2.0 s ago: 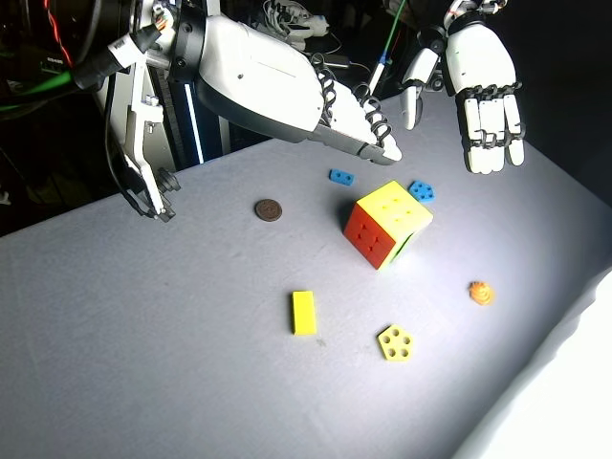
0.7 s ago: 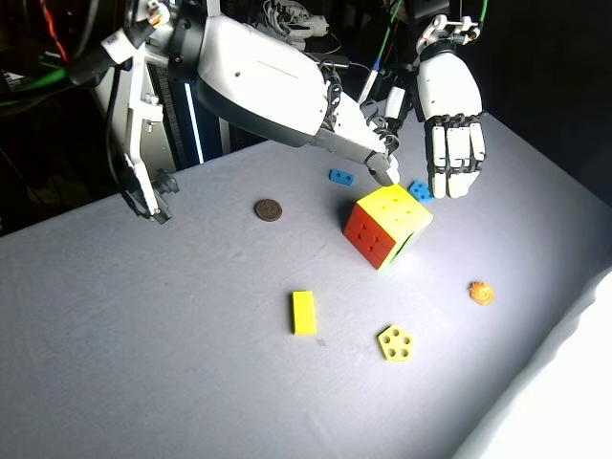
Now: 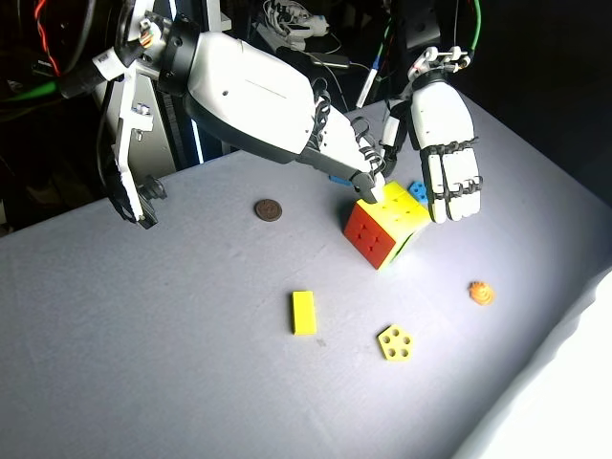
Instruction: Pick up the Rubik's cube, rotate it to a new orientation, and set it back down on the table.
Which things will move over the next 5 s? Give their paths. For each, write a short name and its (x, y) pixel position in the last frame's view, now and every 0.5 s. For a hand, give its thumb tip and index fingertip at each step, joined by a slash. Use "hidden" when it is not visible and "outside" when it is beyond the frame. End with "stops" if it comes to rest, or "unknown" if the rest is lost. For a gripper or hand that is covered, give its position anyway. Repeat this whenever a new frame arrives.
Rubik's cube: (387, 225) (387, 225) (387, 225) (387, 225) (387, 226) (387, 226) (387, 226) (387, 226) (388, 226) (390, 225) (400, 220)
left robot hand: (301, 143)/(376, 175) (296, 177)/(388, 192) (298, 173)/(391, 187) (298, 170)/(389, 185) (298, 169)/(387, 182) (295, 176)/(383, 190) (292, 180)/(376, 194) (295, 177)/(375, 191) stops
right robot hand: (384, 172)/(439, 221) (394, 182)/(446, 234) (392, 184)/(439, 237) (389, 187)/(433, 249) (386, 191)/(429, 254) (383, 192)/(426, 259) (381, 193)/(426, 263) (381, 193)/(426, 264) (381, 194)/(424, 262) (381, 192)/(421, 256) (383, 185)/(430, 247)

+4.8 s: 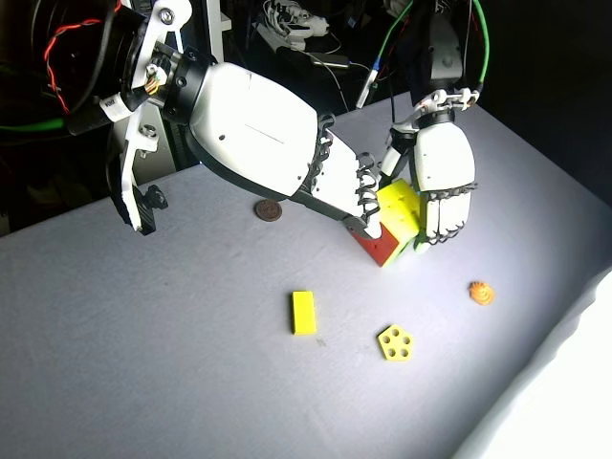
Rubik's cube: (393, 222) (409, 216) (413, 202) (416, 187) (415, 186) (416, 186) (417, 186) (421, 185) (423, 185) (427, 185) (432, 185)
left robot hand: (295, 177)/(376, 191) (298, 170)/(379, 187) (300, 167)/(378, 183) (301, 164)/(377, 178) (325, 129)/(417, 158) (335, 120)/(424, 146) (325, 131)/(416, 158) (296, 141)/(383, 163) (294, 140)/(383, 164) (299, 142)/(394, 166) (304, 145)/(405, 167)
right robot hand: (381, 188)/(420, 250) (387, 181)/(445, 243) (390, 163)/(452, 229) (392, 145)/(459, 216) (395, 142)/(459, 215) (396, 142)/(460, 215) (396, 142)/(461, 215) (395, 149)/(467, 214) (396, 150)/(471, 213) (399, 151)/(475, 214) (404, 151)/(479, 214)

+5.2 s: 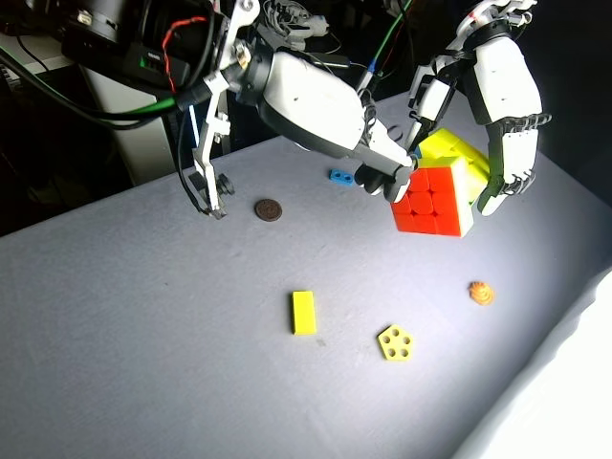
Rubik's cube: (439, 184) (447, 185) (451, 186) (453, 186) (455, 186) (456, 185) (452, 184) (448, 184) (450, 184) (452, 185) (455, 186)
left robot hand: (311, 150)/(413, 172) (330, 161)/(418, 181) (335, 167)/(424, 187) (338, 172)/(426, 194) (342, 178)/(428, 200) (344, 179)/(432, 201) (343, 163)/(439, 180) (342, 148)/(446, 158) (335, 156)/(434, 169) (328, 163)/(423, 180) (331, 169)/(424, 187)
right robot hand: (408, 154)/(486, 213) (415, 160)/(495, 213) (417, 161)/(500, 212) (419, 159)/(503, 212) (421, 157)/(506, 212) (422, 156)/(507, 211) (420, 157)/(504, 212) (418, 158)/(500, 213) (418, 159)/(501, 213) stops

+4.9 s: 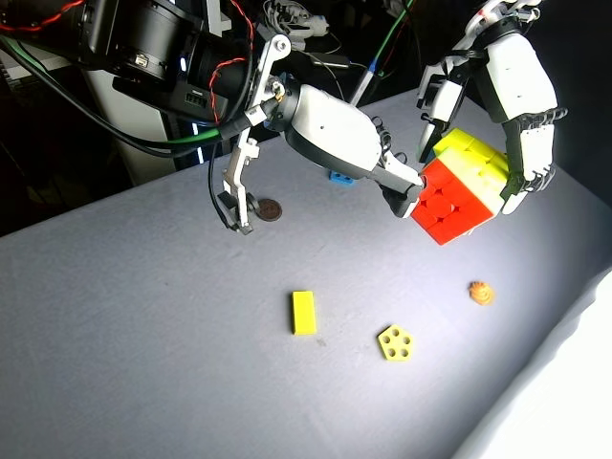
Rubik's cube: (455, 186) (455, 186) (457, 186) (448, 186) (441, 186) (423, 195) (402, 205) (392, 212) (386, 218) stops
left robot hand: (331, 169)/(424, 186) (333, 170)/(425, 187) (335, 173)/(427, 190) (318, 157)/(410, 171) (288, 143)/(374, 162) (287, 142)/(384, 164) (292, 142)/(384, 170) (292, 140)/(387, 170) stops
right robot hand: (422, 161)/(506, 212) (422, 161)/(506, 212) (424, 161)/(508, 211) (416, 158)/(500, 213) (411, 156)/(491, 214) (398, 162)/(466, 224) (388, 172)/(434, 233) (386, 177)/(422, 241) (384, 179)/(416, 247) (384, 178)/(421, 250) (382, 176)/(428, 250)

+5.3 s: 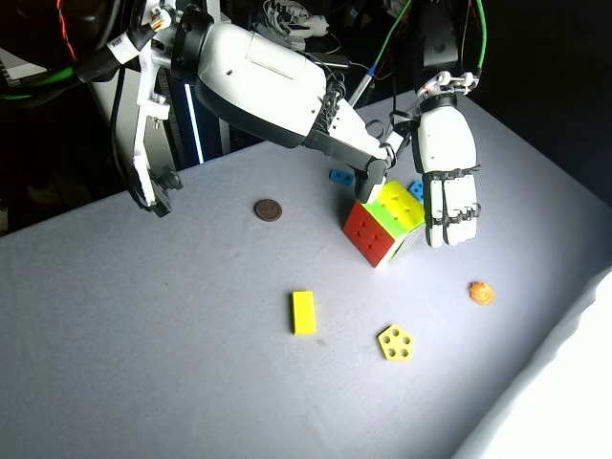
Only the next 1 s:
left robot hand: (292, 141)/(387, 170) (277, 177)/(359, 204) (273, 234)/(363, 247)
right robot hand: (379, 172)/(435, 246) (373, 165)/(458, 226) (384, 150)/(481, 205)

